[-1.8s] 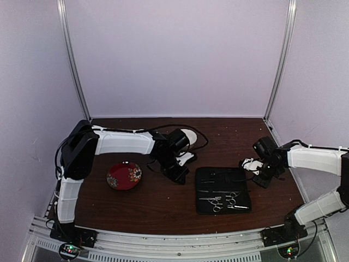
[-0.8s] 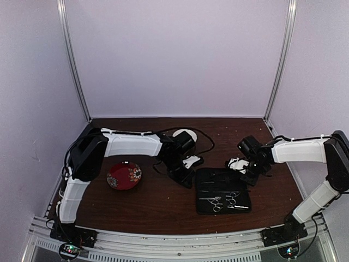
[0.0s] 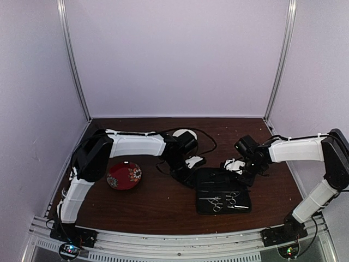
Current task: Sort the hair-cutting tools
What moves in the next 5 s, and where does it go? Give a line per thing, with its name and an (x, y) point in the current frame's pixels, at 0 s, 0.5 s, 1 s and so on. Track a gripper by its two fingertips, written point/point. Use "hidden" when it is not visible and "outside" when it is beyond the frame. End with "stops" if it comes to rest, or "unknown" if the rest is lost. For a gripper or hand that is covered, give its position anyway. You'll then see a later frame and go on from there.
black hair clip: (228, 181) (228, 181) (227, 181) (223, 182) (219, 182) (218, 182) (215, 183) stops
robot's left gripper: (192, 187)/(193, 188) (193, 187)/(193, 187) (194, 188)/(194, 188) (194, 187)/(195, 188) (195, 188)/(195, 188) (197, 188)/(197, 188) (197, 188)/(197, 188) (187, 178)/(190, 181) (183, 172)/(191, 178) stops
robot's right gripper: (240, 181)/(240, 180) (237, 181)/(238, 180) (241, 179)/(241, 179) (237, 180)/(237, 179) (232, 182)/(233, 181) (230, 186)/(231, 183) (229, 189)/(231, 184) (239, 172)/(241, 166) (239, 171)/(240, 165) (239, 171)/(239, 169) (240, 168)/(241, 164)

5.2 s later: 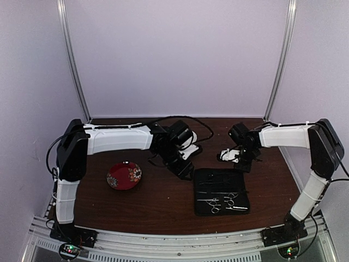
black zippered tool case: (221, 192) (221, 192) (222, 185) (224, 187) (225, 192) (224, 189) (225, 194) (222, 196) (216, 200) (198, 211) (197, 210)
robot's left gripper: (184, 174)/(191, 180) (183, 175)/(191, 181) (176, 166)/(184, 171) (176, 157)/(184, 162) (182, 157)/(190, 162) (200, 171)/(207, 175) (208, 183)/(214, 187) (209, 193)/(214, 196) (201, 189)/(207, 193) (194, 195)/(198, 205) (194, 205)/(195, 218)
robot's right gripper: (239, 170)/(240, 166) (239, 170)/(239, 169) (236, 155)/(237, 154) (246, 167)/(246, 167) (257, 199)/(256, 190) (256, 182)/(257, 174) (252, 172)/(254, 164) (246, 176)/(249, 172) (245, 192)/(247, 189) (223, 196)/(225, 193) (221, 196)/(223, 194)

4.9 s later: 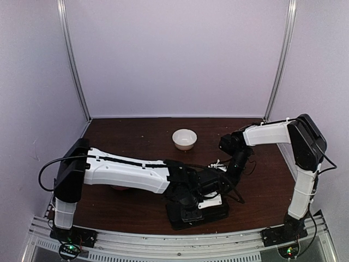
black zippered tool case: (198, 211) (191, 200) (181, 195) (181, 195) (181, 195) (181, 195) (181, 195) (181, 195) (181, 194) (182, 193) (183, 192)
robot's left gripper: (195, 205)/(197, 219) (186, 195)/(187, 205) (175, 192)/(175, 201) (182, 182)/(183, 196) (181, 187)/(183, 190) (181, 200)/(182, 201) (181, 199)/(182, 201) (181, 199)/(182, 201) (181, 199)/(182, 200) (182, 199)/(182, 199) (174, 197)/(176, 204)
robot's right gripper: (221, 196)/(223, 194) (228, 178)/(230, 175) (231, 174)/(231, 169) (228, 139)/(235, 124) (221, 161)/(222, 152) (218, 183)/(216, 175) (214, 187)/(211, 179) (212, 189)/(210, 183) (212, 187)/(211, 187) (220, 195)/(220, 195) (219, 193)/(219, 193)

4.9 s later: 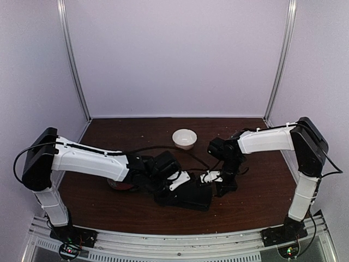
black zippered tool case: (183, 193) (182, 190) (182, 190) (182, 189) (184, 187) (186, 186) (184, 186) (184, 185) (187, 186) (191, 188) (193, 189)
robot's left gripper: (175, 197)/(178, 202) (181, 193)/(182, 201) (181, 188)/(182, 198) (183, 189)/(184, 193) (186, 189)/(187, 191) (188, 188)/(188, 190) (178, 171)/(184, 190) (159, 164)/(170, 171) (167, 179)/(175, 183) (176, 189)/(182, 196) (191, 198)/(194, 212)
robot's right gripper: (220, 196)/(220, 195) (214, 185)/(214, 185) (214, 185)/(214, 185) (213, 185)/(213, 184) (219, 189)/(219, 189) (215, 196)/(215, 195) (212, 195)/(212, 195) (212, 192)/(212, 191) (215, 174)/(215, 174) stops

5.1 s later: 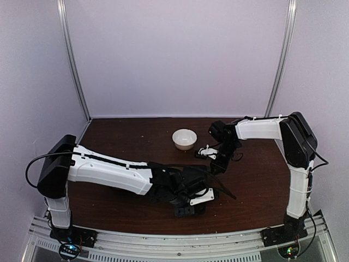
black zippered tool case: (193, 189) (195, 187) (198, 184) (203, 181) (205, 176) (205, 167) (204, 166) (204, 166) (204, 166) (206, 169) (199, 175)
robot's left gripper: (191, 198)/(193, 211) (198, 199)/(199, 207) (198, 195)/(199, 201) (198, 193)/(201, 202) (197, 184)/(200, 199) (181, 153)/(190, 163) (179, 157)/(188, 161) (183, 158)/(187, 159) (182, 159)/(189, 160) (183, 162)/(184, 162) (173, 169)/(174, 169)
robot's right gripper: (214, 174)/(214, 173) (213, 174)/(213, 174) (217, 191)/(217, 191) (215, 202)/(215, 201) (230, 186)/(230, 186) (231, 167)/(232, 167) (231, 166)/(232, 166) (231, 167)/(231, 166) (230, 167)/(230, 167) (229, 167)/(229, 167) (231, 173)/(232, 172)

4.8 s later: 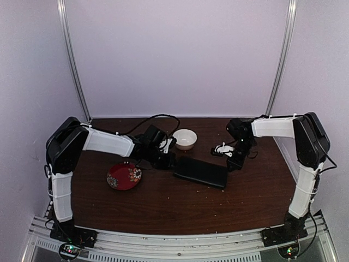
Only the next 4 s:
black zippered tool case: (201, 172) (197, 179) (194, 181) (193, 181) (192, 180) (192, 179) stops
robot's left gripper: (176, 167)/(177, 167) (170, 175)/(171, 175) (161, 178)/(167, 179) (193, 174)/(200, 187) (198, 181)/(200, 194) (200, 181)/(201, 188) (199, 181)/(201, 187) (193, 177)/(197, 187) (152, 121)/(167, 137)
robot's right gripper: (230, 170)/(230, 170) (227, 182)/(227, 181) (225, 181)/(225, 180) (222, 176)/(222, 176) (221, 178)/(221, 178) (225, 183)/(225, 182) (226, 190)/(226, 189) (226, 187)/(227, 183) (248, 135)/(252, 128)

